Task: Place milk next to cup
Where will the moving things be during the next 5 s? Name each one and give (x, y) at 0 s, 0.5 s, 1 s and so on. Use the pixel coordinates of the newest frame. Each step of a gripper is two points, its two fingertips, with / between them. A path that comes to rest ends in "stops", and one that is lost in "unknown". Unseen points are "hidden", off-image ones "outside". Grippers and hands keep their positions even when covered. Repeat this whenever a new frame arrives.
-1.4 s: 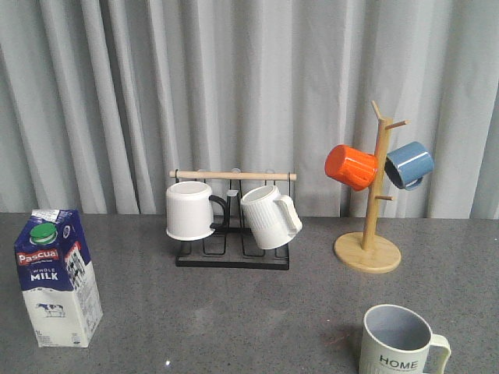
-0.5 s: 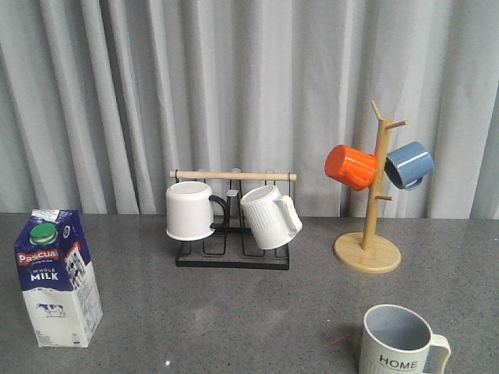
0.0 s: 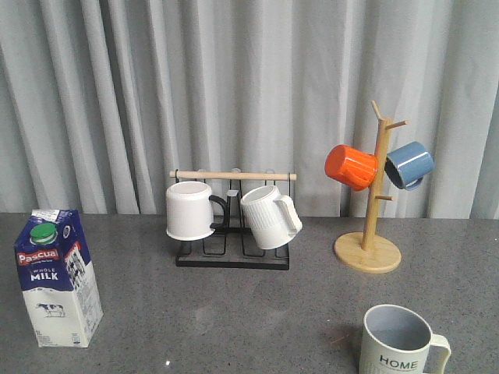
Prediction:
white HOME mug: (401, 348) (401, 348) (401, 348) (401, 348) (400, 347) (402, 348) (348, 334) (306, 330) (304, 333) stops
robot's right gripper: outside outside outside outside (439, 369)/(473, 368) (437, 367)/(443, 366) (371, 316)/(373, 315) (331, 338)/(333, 337) (337, 342)/(359, 335) (383, 370)/(408, 358) outside

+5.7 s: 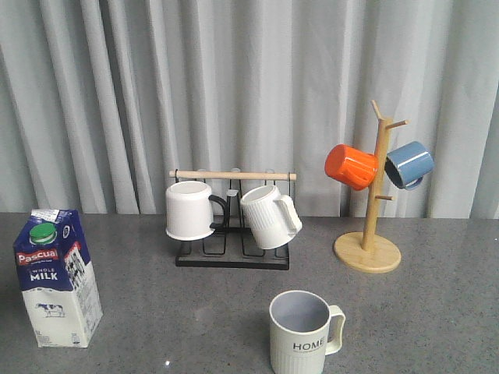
blue and white milk carton: (58, 279) (58, 279) (58, 279) (58, 279) (59, 279) (67, 274) (157, 246) (213, 284) (223, 298) (229, 300) (236, 300)
robot's left gripper: outside outside/(16, 189) (2, 214)/(45, 215) (10, 213)/(52, 213) (27, 239)/(66, 240) (43, 241)/(70, 240) (139, 169)/(160, 168) (195, 246)/(216, 249) (208, 263)/(230, 267) (197, 277)/(227, 283) (182, 213)/(210, 218)

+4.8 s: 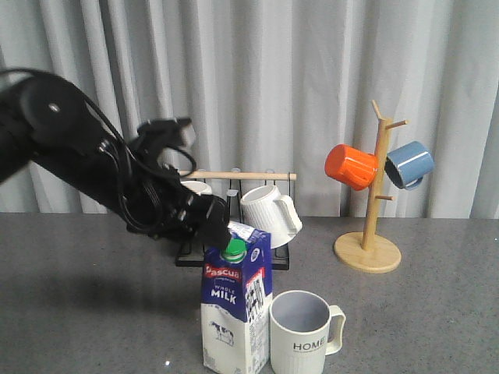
robot's left gripper: (192, 236)/(223, 241) (161, 183)/(163, 184) (85, 168)/(85, 168) outside outside outside outside outside stops

